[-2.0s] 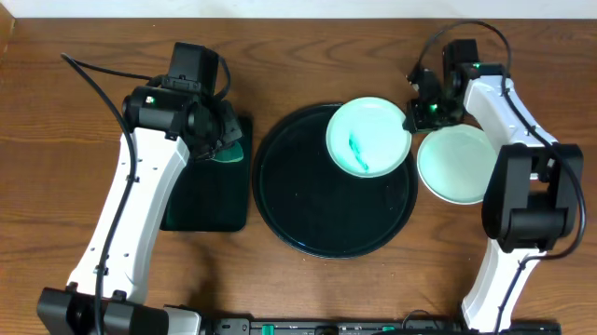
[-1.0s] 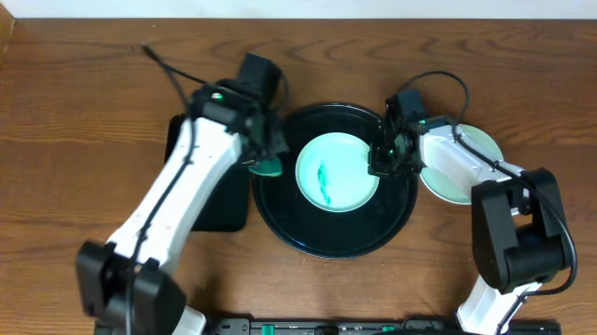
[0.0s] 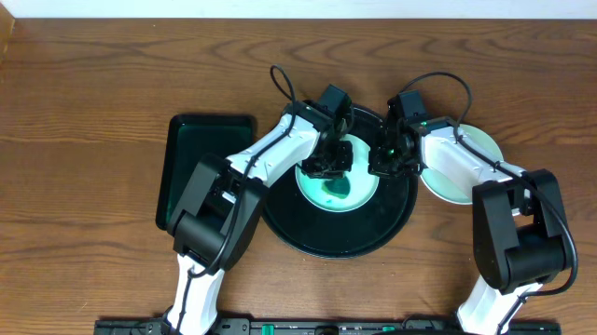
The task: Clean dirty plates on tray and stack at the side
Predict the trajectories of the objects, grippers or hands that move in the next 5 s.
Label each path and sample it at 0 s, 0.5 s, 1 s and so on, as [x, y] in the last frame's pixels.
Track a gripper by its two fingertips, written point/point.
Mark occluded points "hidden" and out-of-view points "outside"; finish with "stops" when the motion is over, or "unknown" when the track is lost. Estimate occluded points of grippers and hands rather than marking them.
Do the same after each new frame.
mint green plate: [338, 172] [336, 172] [334, 172] [334, 171] [333, 170] [333, 169] [340, 172] [371, 145] [384, 141] [382, 152] [439, 157]
green sponge: [335, 183] [320, 183] [330, 179] [327, 179] [333, 185] [284, 152] [239, 133] [231, 130] stops
robot's left gripper: [342, 175]/[344, 175] [308, 176]/[310, 175] [342, 169]/[344, 169] [310, 170]/[312, 170] [337, 179]/[339, 178] [281, 141]/[283, 141] [223, 111]/[226, 110] stops
robot's right gripper: [374, 170]/[374, 170] [372, 170]/[372, 170] [372, 170]/[372, 170] [371, 170]/[371, 170] [371, 170]/[371, 170] [371, 170]/[371, 170] [378, 172]/[378, 172] [415, 146]/[415, 146] [412, 144]/[412, 144] [415, 154]/[415, 154] [499, 163]/[499, 163]

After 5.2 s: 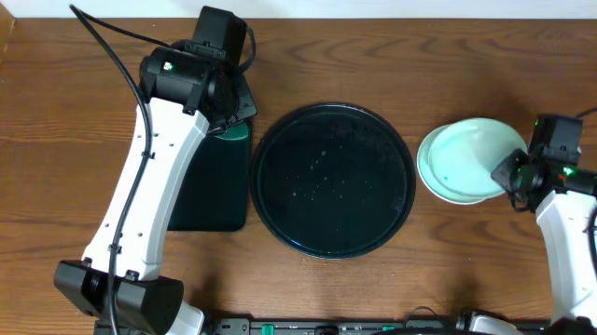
mint green plate: [478, 158] [461, 163] stops
green sponge: [231, 129] [232, 130] [210, 148] [204, 182] [205, 187] [203, 180] stops
robot's left gripper: [225, 112]/[228, 111] [226, 112]/[229, 111] [192, 127]/[194, 126] [201, 173]/[203, 172] [185, 185]/[217, 179] [172, 162]/[207, 155] stops
robot's right gripper: [517, 180]/[517, 180] [475, 165]/[503, 187] [444, 124]/[490, 140] [435, 131]/[482, 144] [431, 132]/[478, 143] [443, 131]/[498, 134] [471, 213]/[536, 214] [481, 212]/[550, 209] [446, 178]/[504, 171] [422, 195]/[473, 185] [421, 197]/[471, 186]

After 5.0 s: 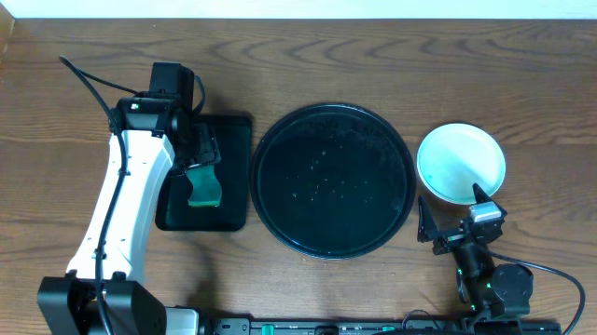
robot's left gripper: [171, 162]/[208, 155] [171, 162]/[208, 155] [169, 162]/[206, 154] [152, 140]/[192, 130] [159, 181]/[196, 174] [157, 193]/[193, 186] stops

